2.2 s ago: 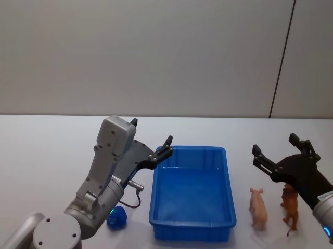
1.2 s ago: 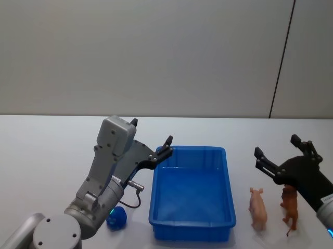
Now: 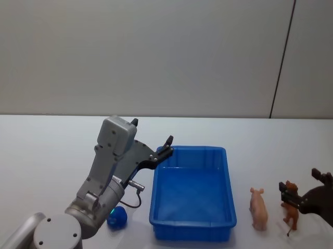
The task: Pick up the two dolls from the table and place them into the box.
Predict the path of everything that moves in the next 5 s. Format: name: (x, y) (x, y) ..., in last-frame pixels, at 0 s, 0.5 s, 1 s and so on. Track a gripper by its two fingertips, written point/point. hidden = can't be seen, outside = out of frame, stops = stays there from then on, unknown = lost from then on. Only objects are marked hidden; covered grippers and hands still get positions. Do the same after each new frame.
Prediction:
brown toy lion: (290, 206) (290, 206) (290, 206) (290, 206) (288, 197) (286, 185) (269, 154) (229, 143) (194, 174) (180, 186) (180, 186)
robot's right gripper: (280, 188)/(310, 174) (277, 202)/(306, 190) (270, 209)/(298, 198) (273, 210)/(298, 202) (279, 207)/(292, 203) (278, 190)/(288, 186) (261, 161)/(271, 156) (222, 152)/(231, 146) (195, 164)/(213, 150) (201, 162)/(227, 143) (228, 169)/(255, 152)

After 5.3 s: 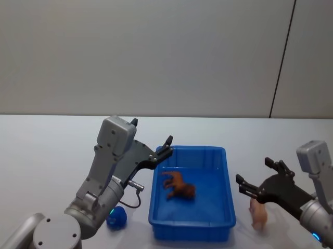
pink toy pig: (258, 209) (258, 209) (258, 208) (258, 207) (257, 204) (257, 190) (250, 165) (225, 155) (200, 195) (189, 205) (189, 205)
robot's right gripper: (238, 180)/(265, 163) (244, 196)/(270, 179) (244, 211)/(270, 195) (248, 217)/(269, 205) (254, 215)/(264, 209) (255, 203)/(265, 198) (247, 174)/(258, 168) (222, 159)/(232, 152) (204, 169)/(222, 154) (217, 167)/(242, 146) (237, 165)/(262, 145)

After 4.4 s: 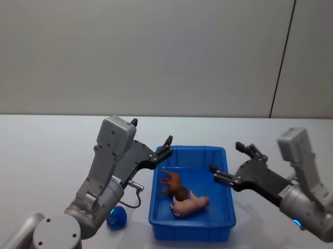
round blue toy: (117, 218) (117, 218) (117, 218) (117, 218) (117, 218) (117, 218) (117, 216) (121, 209) (129, 196) (155, 160) (184, 133)
robot's left gripper: (135, 120)/(168, 136) (134, 120)/(168, 137) (126, 132)/(159, 149) (110, 164)/(142, 181) (106, 187)/(136, 203) (107, 200)/(135, 216) (110, 207)/(132, 219) (117, 210)/(128, 216) (124, 186)/(131, 191) (146, 146)/(152, 150) (184, 124)/(189, 129)
robot's right gripper: (211, 168)/(236, 147) (234, 165)/(260, 145) (242, 164)/(268, 144) (244, 164)/(270, 144) stops

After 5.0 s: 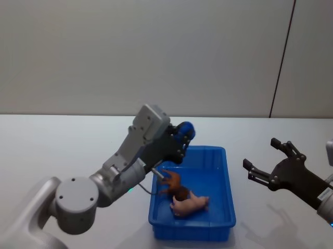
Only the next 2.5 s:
pink toy pig: (189, 205) (189, 205) (189, 205) (189, 205) (189, 205) (198, 205)
round blue toy: (184, 133) (181, 131) (170, 142) (169, 151) (171, 153) (175, 201)
robot's left gripper: (184, 124)/(189, 129) (184, 121)/(189, 126) (166, 134)/(171, 139) (167, 144)/(172, 149) (169, 146)/(173, 150) (166, 140)/(180, 157)

